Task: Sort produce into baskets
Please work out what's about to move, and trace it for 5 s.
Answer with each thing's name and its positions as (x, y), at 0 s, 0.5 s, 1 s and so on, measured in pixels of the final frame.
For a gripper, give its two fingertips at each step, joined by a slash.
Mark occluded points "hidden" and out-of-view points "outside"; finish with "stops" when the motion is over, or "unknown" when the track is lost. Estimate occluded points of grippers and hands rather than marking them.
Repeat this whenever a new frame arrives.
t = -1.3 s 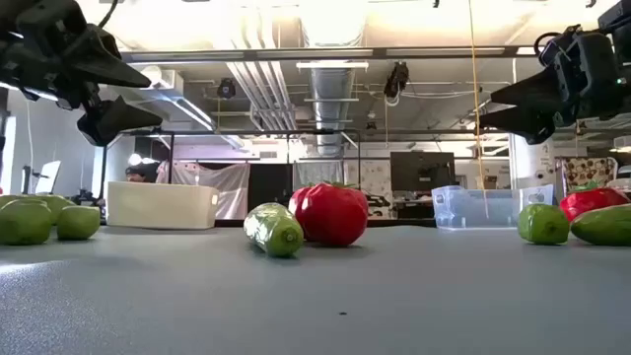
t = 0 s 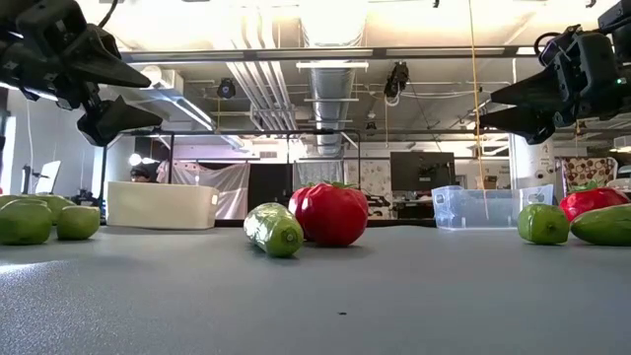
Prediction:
green cucumber: (32, 210) (32, 210) (32, 210) (32, 210) (32, 210) (32, 210) (32, 210) (21, 207) (30, 208) (53, 204) (74, 187)
green lime: (78, 223) (78, 223) (78, 223) (78, 223) (78, 223) (78, 223) (78, 223) (77, 223) (76, 223) (84, 222) (100, 221)
robot's left gripper: (158, 120)/(148, 87) (158, 120)/(148, 87) (158, 120)/(148, 87) (175, 85)/(178, 48) (120, 126)/(148, 116) (67, 167)/(97, 174) (24, 183)/(46, 194) (38, 204)/(60, 213) (51, 195)/(84, 199) (43, 202)/(72, 211) (31, 217)/(46, 223)

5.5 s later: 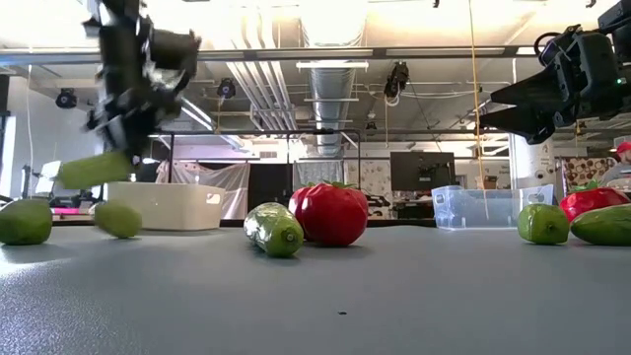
green lime: (117, 219) (126, 221) (133, 222) stops
green cucumber: (273, 230) (273, 230) (273, 230) (273, 230) (273, 230) (266, 229) (253, 228) (241, 227) (205, 143) (167, 151) (154, 179)
robot's left gripper: (135, 165)/(142, 163) (195, 163)/(192, 165) (189, 200)/(183, 203) (208, 164)/(214, 164) (239, 107)/(261, 98) (221, 147)/(280, 128) (226, 237)/(299, 228) (224, 212)/(257, 214) (198, 137)/(207, 136) (166, 147)/(166, 148) (163, 181)/(157, 181)
robot's right gripper: (492, 108)/(481, 126) (492, 108)/(481, 126) (492, 108)/(481, 126) (492, 108)/(481, 126) (492, 109)/(481, 126) (490, 101)/(480, 120) (487, 73)/(477, 104) (487, 73)/(477, 104) (486, 67)/(476, 95) (486, 45)/(476, 79) (456, 20)/(449, 56)

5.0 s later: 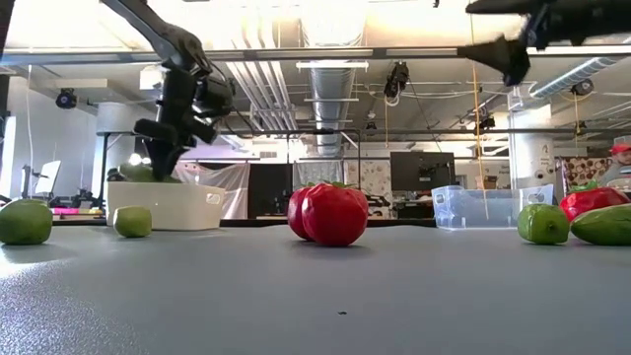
green cucumber: (607, 225) (607, 225) (607, 225) (609, 219) (611, 209) (495, 204) (381, 205) (385, 220) stops
robot's left gripper: (163, 181)/(157, 181) (184, 140)/(185, 133) (206, 81)/(204, 58) (161, 46)/(151, 11) (133, 48)/(119, 13) (156, 43)/(142, 13) (164, 46)/(153, 12) (194, 95)/(190, 72) (282, 149)/(279, 140) (337, 161)/(338, 151) (351, 221)/(345, 224)
robot's right gripper: (456, 20)/(449, 56) (458, 2)/(449, 44) (566, 136)/(544, 145) (617, 209)/(573, 209) outside/(620, 230) (435, 87)/(435, 103) (339, 201)/(345, 201) (329, 160)/(340, 164) (372, 24)/(383, 55) outside/(476, 34) outside/(492, 16)

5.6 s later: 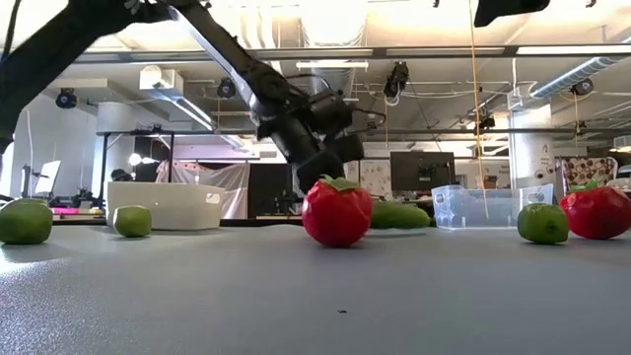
green cucumber: (381, 215) (238, 144) (168, 165) hidden hidden hidden hidden hidden hidden hidden hidden
green cucumber: hidden hidden hidden hidden hidden hidden hidden (443, 141) (369, 183) (321, 219) (319, 220)
robot's left gripper: (355, 223)/(354, 221) (222, 151)/(218, 152) (155, 171)/(153, 173) (162, 166)/(163, 173) (201, 108)/(209, 95) (189, 74)/(188, 46) (167, 45)/outside (179, 62)/(165, 17) (193, 37)/outside (168, 88)/(159, 56) (245, 96)/(236, 70)
robot's right gripper: outside/(480, 21) outside/(447, 40) (409, 20)/(428, 65) outside/(589, 55) outside outside outside (622, 103)/outside (349, 182)/(356, 180) (303, 202)/(311, 198) (374, 70)/(386, 80)

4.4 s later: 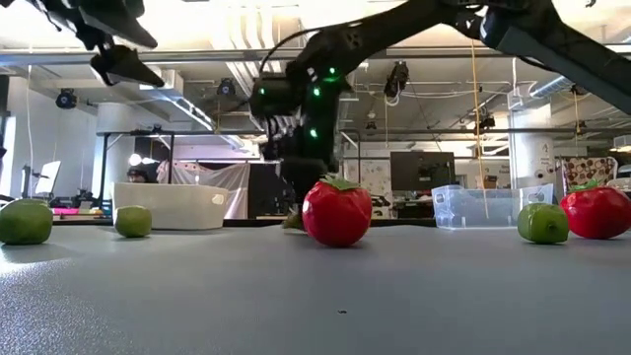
green cucumber: (321, 219) (319, 220) (319, 220) (319, 220) (315, 213) (288, 165) (172, 151) (172, 175) (172, 189) stops
robot's left gripper: (163, 85)/(156, 51) (229, 88)/(219, 58) (303, 154)/(303, 142) (323, 203)/(324, 206) (319, 229)/(321, 232) (277, 172)/(280, 170) (165, 158)/(166, 157) (171, 186)/(169, 184) (175, 153)/(177, 147) (197, 92)/(199, 71) (187, 60)/(182, 24)
robot's right gripper: (307, 212)/(314, 206) (353, 100)/(362, 105) (436, 27)/(457, 47) (449, 27)/(470, 52) (445, 47)/(466, 59) (445, 91)/(455, 96) (413, 101)/(423, 108) (500, 113)/(501, 123) (569, 117)/(567, 131) (576, 170)/(612, 169) (560, 213)/(606, 202)

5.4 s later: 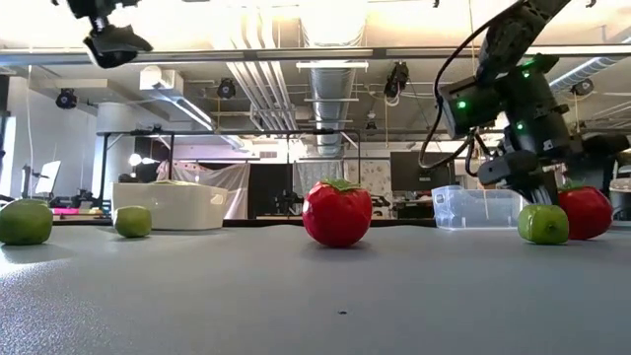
red tomato: (579, 212) (521, 205) (463, 197) (456, 209) stops
robot's left gripper: (148, 47)/(137, 4) (150, 55)/(140, 14) (155, 81)/(157, 47) (169, 80)/(172, 49) (179, 69)/(179, 37) (194, 66)/(189, 30) (196, 73)/(193, 36) (193, 73)/(190, 35) (195, 80)/(195, 45) (196, 83)/(198, 51) (202, 86)/(206, 56)
robot's right gripper: (555, 223)/(595, 214) (447, 153)/(476, 154) (444, 198)/(473, 199) (440, 201)/(474, 205) (417, 137)/(450, 144) (335, 141)/(384, 164) (306, 186)/(356, 208) (308, 176)/(347, 196) (325, 192)/(341, 197) (336, 191)/(346, 195) (440, 153)/(462, 150)

